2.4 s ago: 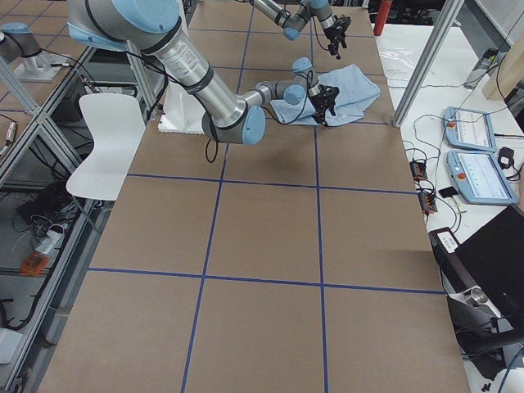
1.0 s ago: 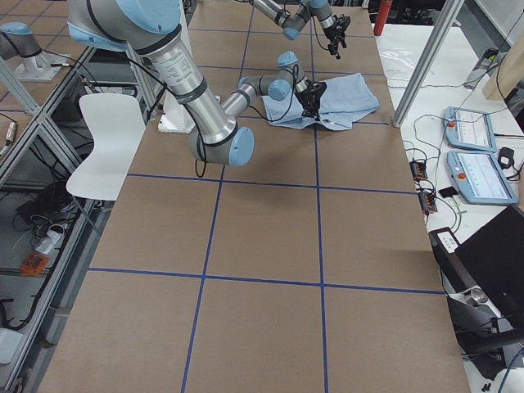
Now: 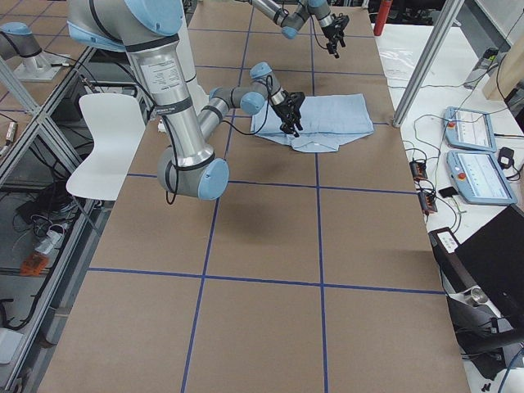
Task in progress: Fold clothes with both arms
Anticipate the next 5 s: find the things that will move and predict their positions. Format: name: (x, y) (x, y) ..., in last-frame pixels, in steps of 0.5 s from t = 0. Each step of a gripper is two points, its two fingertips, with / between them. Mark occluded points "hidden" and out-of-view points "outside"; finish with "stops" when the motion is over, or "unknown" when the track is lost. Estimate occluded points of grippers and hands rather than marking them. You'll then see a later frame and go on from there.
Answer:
robot's right gripper: (301, 131)/(298, 136) (297, 112)/(292, 125) (298, 111)/(296, 121) (299, 112)/(298, 119) (297, 116)/(297, 123) (297, 118)/(296, 125) (296, 120)/(296, 126) (295, 123)/(296, 128) (297, 134)/(300, 138) (298, 157)/(302, 161) (297, 140)/(300, 149)

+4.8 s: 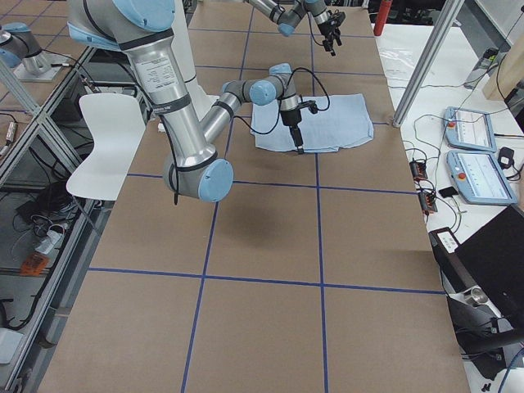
robot's left gripper: (340, 47)/(334, 56) (323, 53)/(316, 59) (289, 75)/(285, 79) (266, 93)/(264, 100) (260, 99)/(259, 104) (260, 102)/(260, 102) stops
robot's right gripper: (298, 147)/(301, 154) (292, 132)/(295, 145) (290, 130)/(289, 147) (289, 131)/(289, 148) (288, 131)/(288, 148) (287, 128)/(285, 145) (276, 117)/(267, 132) (264, 122)/(253, 132) (261, 125)/(250, 133) stops

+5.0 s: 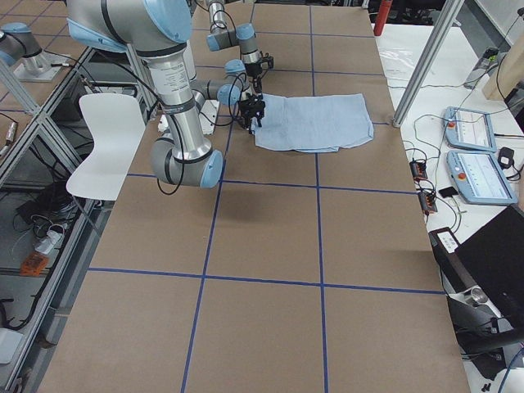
light blue shirt: (313, 123) (311, 122) (309, 121) (296, 119) (285, 116) (291, 118) (297, 120) (301, 121) stops
robot's left gripper: (262, 100)/(262, 100) (262, 100)/(262, 100) (261, 97)/(261, 97) (255, 83)/(255, 83) (247, 67)/(247, 67) (257, 70)/(257, 70) (286, 71)/(286, 71) (312, 80)/(312, 80) (325, 88)/(325, 88) (327, 94)/(327, 94) (328, 93)/(328, 96)
robot's right gripper: (260, 127)/(251, 133) (258, 129)/(256, 130) (257, 125)/(257, 125) (245, 108)/(244, 108) (241, 93)/(240, 93) (264, 88)/(264, 88) (296, 97)/(296, 98) (309, 104)/(309, 104) (317, 111)/(317, 111) (322, 117)/(322, 117) (328, 112)/(324, 118)

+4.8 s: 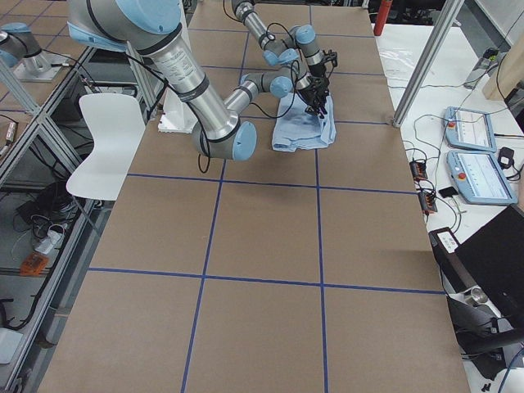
robot's left gripper: (328, 94)/(328, 95) (327, 89)/(325, 98) (322, 92)/(319, 101) (321, 93)/(317, 103) (322, 92)/(317, 103) (325, 94)/(323, 105) (336, 88)/(339, 98) (339, 84)/(342, 93) (331, 79)/(330, 87) stops
robot's right gripper: (326, 114)/(323, 118) (332, 105)/(325, 118) (329, 107)/(323, 122) (328, 108)/(322, 123) (328, 109)/(322, 123) (327, 110)/(321, 125) (326, 113)/(320, 128) (323, 114)/(317, 129) (296, 122)/(290, 137) (283, 131)/(277, 146) (281, 129)/(275, 143)

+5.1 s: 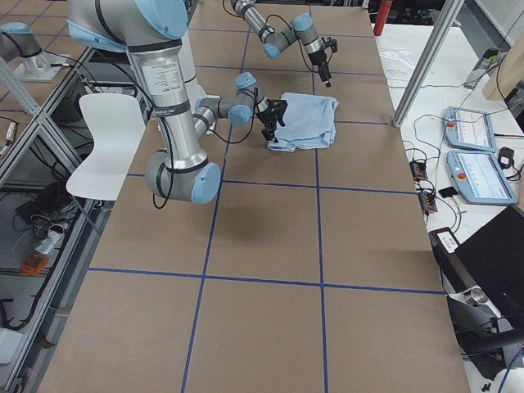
robot's left gripper: (330, 79)/(329, 87) (321, 68)/(318, 77) (314, 34)/(306, 44) (306, 11)/(300, 21) outside/(297, 1) outside stops
robot's right gripper: (283, 127)/(277, 142) (300, 128)/(296, 143) (316, 153)/(319, 169) (305, 211)/(314, 234) (271, 246)/(273, 273) (261, 247)/(260, 276) (261, 246)/(261, 275) (262, 245)/(262, 273) (263, 245)/(263, 273) (265, 247)/(266, 276) (265, 251)/(267, 279)

